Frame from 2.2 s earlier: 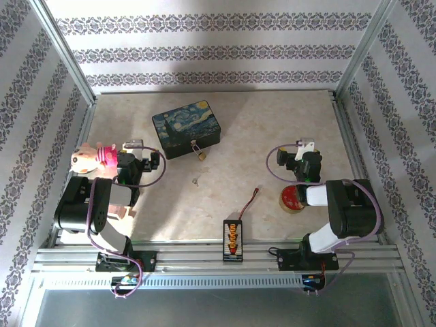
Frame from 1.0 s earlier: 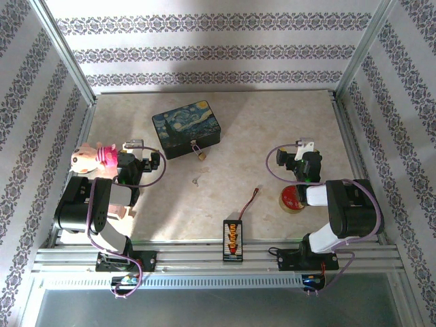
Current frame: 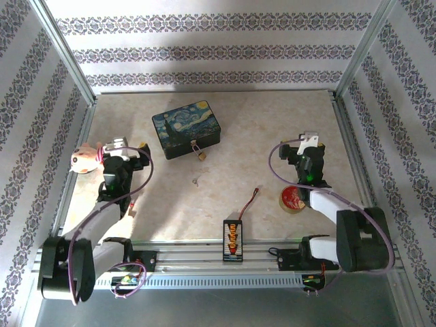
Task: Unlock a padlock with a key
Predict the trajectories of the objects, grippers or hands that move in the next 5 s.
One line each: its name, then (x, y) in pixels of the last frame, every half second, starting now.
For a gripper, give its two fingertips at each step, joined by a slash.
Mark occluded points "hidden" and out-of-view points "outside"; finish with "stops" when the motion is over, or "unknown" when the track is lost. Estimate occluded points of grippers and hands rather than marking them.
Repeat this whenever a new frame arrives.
robot's left gripper: (118, 146)/(143, 142) (164, 167)/(186, 165) (192, 177)/(209, 176) (196, 178)/(212, 177) (209, 172)/(224, 172) (200, 166)/(217, 165) (193, 182)/(208, 179) (196, 182)/(210, 181) (207, 177)/(219, 177) (205, 168)/(227, 168) (166, 171)/(189, 164)
robot's right gripper: (288, 139)/(313, 142) (279, 146)/(305, 148) (279, 161)/(305, 165) (275, 161)/(301, 165) (269, 164)/(294, 167) (260, 164)/(286, 166) (255, 162)/(280, 163) (255, 162)/(280, 163) (254, 162)/(280, 163) (240, 170)/(261, 168) (210, 174)/(223, 172)

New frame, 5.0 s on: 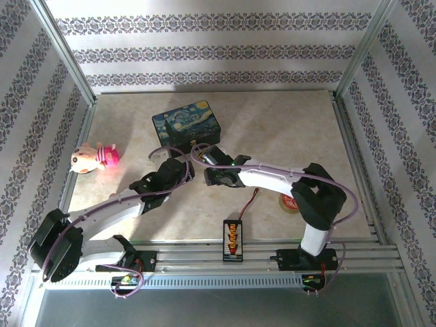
robot's left gripper: (166, 171)/(189, 164) (154, 179)/(175, 168) (158, 183)/(179, 172) (163, 182)/(183, 171) (177, 179)/(191, 174) (200, 175)/(208, 172) (206, 172)/(209, 170) (207, 173)/(210, 172) (210, 171)/(210, 171) (204, 163)/(204, 163) (208, 174)/(208, 174)
robot's right gripper: (210, 174)/(222, 172) (207, 179)/(215, 177) (209, 180)/(215, 178) (211, 179)/(211, 179) (212, 175)/(212, 175) (212, 172)/(212, 172) (213, 171)/(213, 171) (212, 171)/(212, 171) (213, 171)/(213, 171) (221, 165)/(225, 165) (225, 167)/(231, 164)

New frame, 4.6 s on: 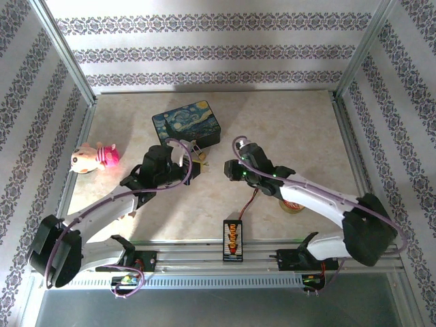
small silver key: (206, 164) (212, 177) (212, 178) (212, 178) (213, 178) hidden hidden hidden hidden hidden (208, 166)
robot's left gripper: (204, 163)/(204, 163) (209, 175)/(209, 175) (212, 179)/(212, 179) (210, 177)/(210, 177) (203, 160)/(211, 169) (204, 157)/(210, 155) (207, 161)/(213, 158) (210, 162)/(212, 161) (210, 160)/(210, 160) (205, 156)/(205, 156) (211, 159)/(211, 159)
robot's right gripper: (226, 164)/(230, 164) (224, 169)/(229, 165) (214, 178)/(217, 175) (214, 176)/(214, 176) (212, 178)/(212, 178) (215, 169)/(215, 169) (212, 167)/(212, 167) (209, 167)/(209, 167) (206, 170)/(211, 165) (213, 162)/(229, 150) (210, 169)/(215, 160)

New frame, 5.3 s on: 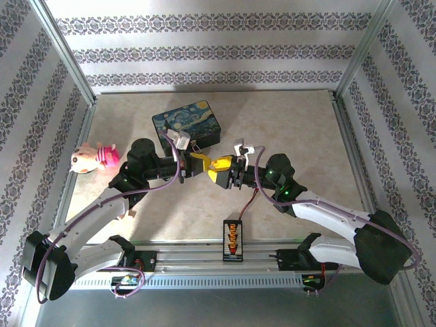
small silver key: (209, 166) (209, 166) hidden hidden hidden (219, 156) (228, 164) (232, 174) stops
robot's left gripper: (211, 160)/(211, 160) (212, 158)/(212, 158) (213, 157)/(213, 157) (213, 157)/(213, 157) (209, 152)/(212, 157) (183, 146)/(197, 146) (184, 159)/(204, 152) (191, 160)/(212, 152) (191, 155)/(211, 149) (188, 154)/(205, 149) (189, 154)/(203, 150)
robot's right gripper: (209, 168)/(213, 161) (209, 167)/(211, 162) (209, 166)/(210, 162) (208, 164)/(209, 163) (209, 162)/(209, 162) (221, 156)/(221, 156) (231, 168)/(231, 168) (233, 175)/(233, 175) stops

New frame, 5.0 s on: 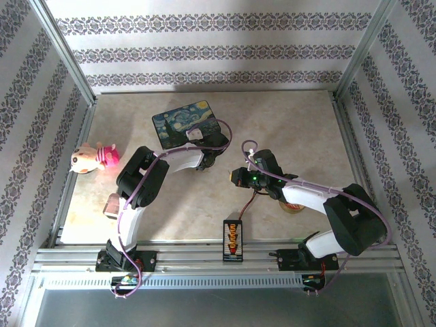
small silver key: (230, 173) (229, 174) (228, 174) (228, 176) (228, 179) (228, 186) (227, 187) (226, 186) (225, 184) (224, 181) (222, 178)
Starry Night tin box: (186, 129) (186, 129) (186, 130) (189, 133) (192, 138) (197, 141) stops
robot's left gripper: (189, 154)/(203, 150) (191, 155)/(204, 152) (197, 156)/(203, 154) (198, 162)/(204, 160) (208, 167)/(213, 165) (217, 170)/(222, 168) (219, 170)/(224, 168) stops
robot's right gripper: (231, 174)/(231, 174) (230, 175)/(230, 175) (230, 175)/(230, 175) (229, 175)/(229, 175) (229, 178)/(229, 178) (229, 188)/(229, 188) (228, 186)/(228, 186) (227, 185)/(227, 185) (226, 184)/(226, 184) (226, 181)/(226, 181) (223, 177)/(223, 177)

